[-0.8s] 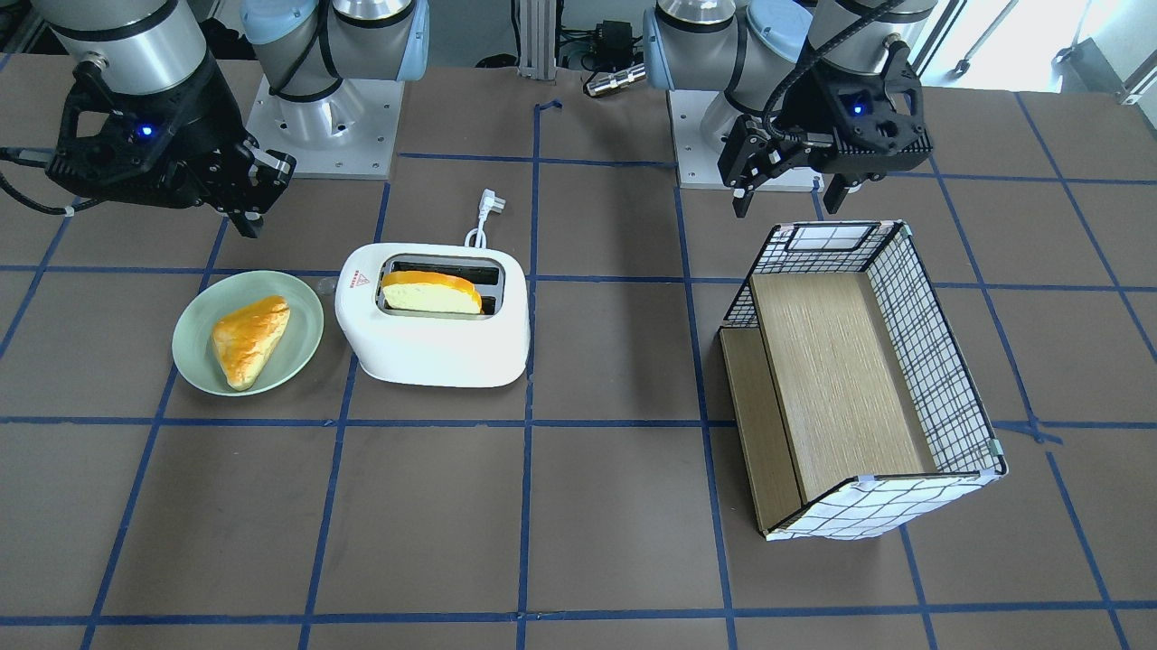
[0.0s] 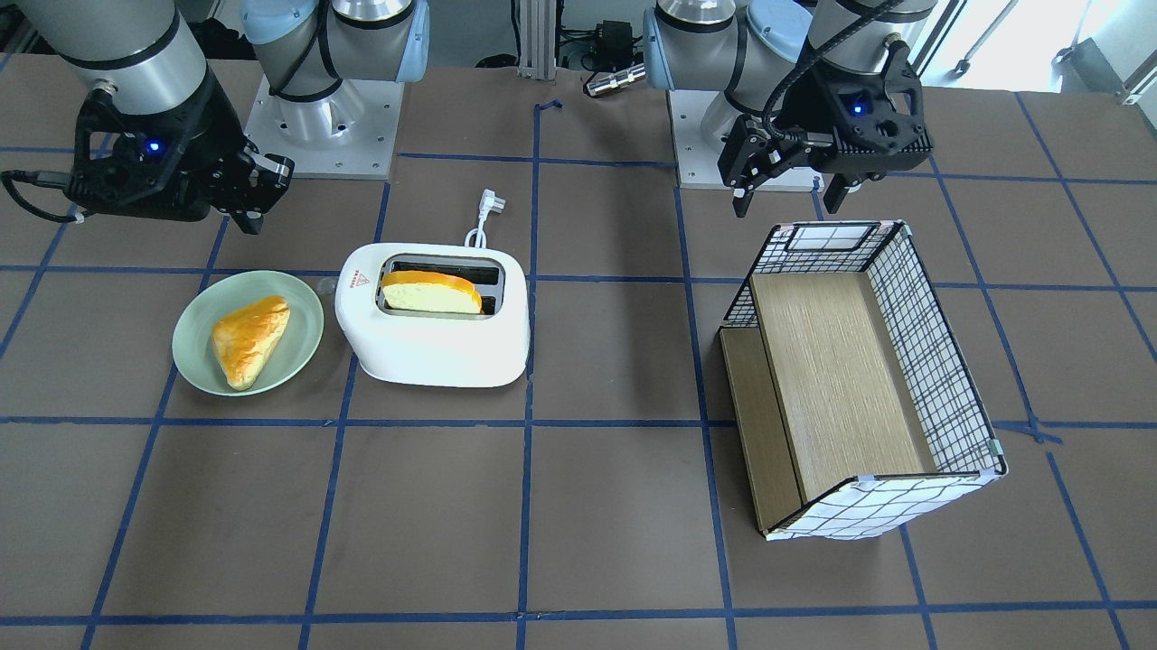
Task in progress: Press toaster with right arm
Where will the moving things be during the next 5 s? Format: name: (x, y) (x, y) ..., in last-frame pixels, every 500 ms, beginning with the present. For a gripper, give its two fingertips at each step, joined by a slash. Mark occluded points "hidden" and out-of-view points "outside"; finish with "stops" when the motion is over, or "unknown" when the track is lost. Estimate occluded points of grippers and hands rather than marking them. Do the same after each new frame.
robot's right gripper: (257, 228)/(257, 228) (279, 258)/(279, 258) (300, 280)/(300, 280) (321, 288)/(320, 288) (330, 291)/(330, 291) (325, 294)/(325, 294) (323, 295)/(323, 295) (329, 305)/(328, 305) (332, 312)/(332, 312) stops

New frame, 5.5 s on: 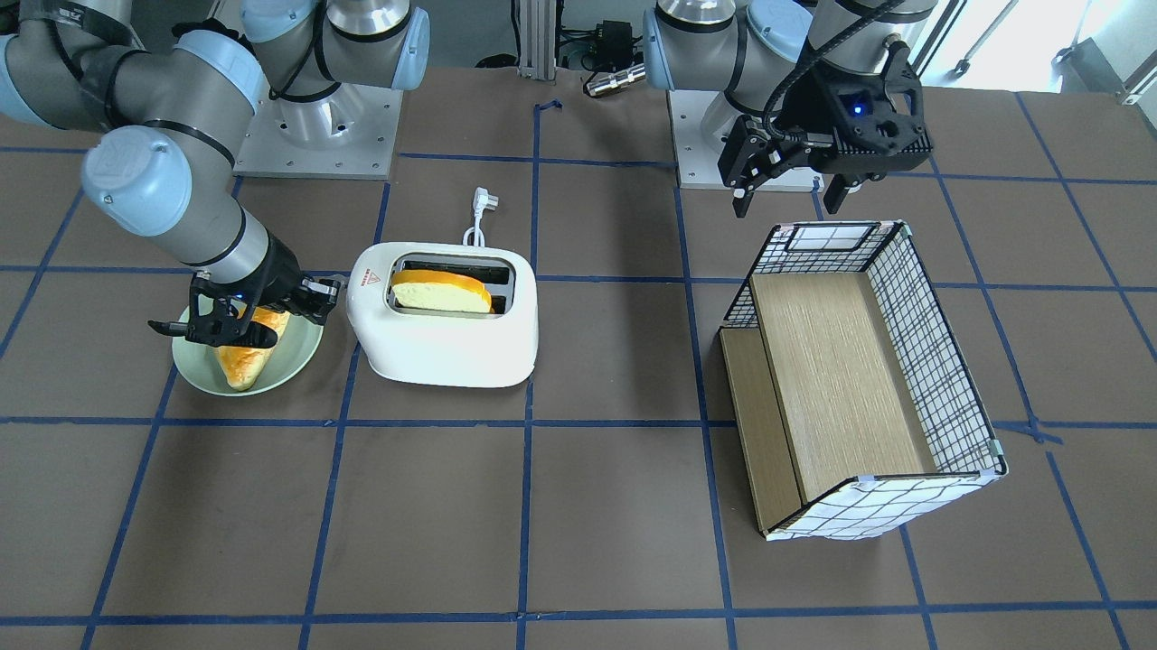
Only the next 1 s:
robot's right gripper: (325, 319)/(325, 319) (267, 287)/(266, 287) (237, 256)/(223, 254)

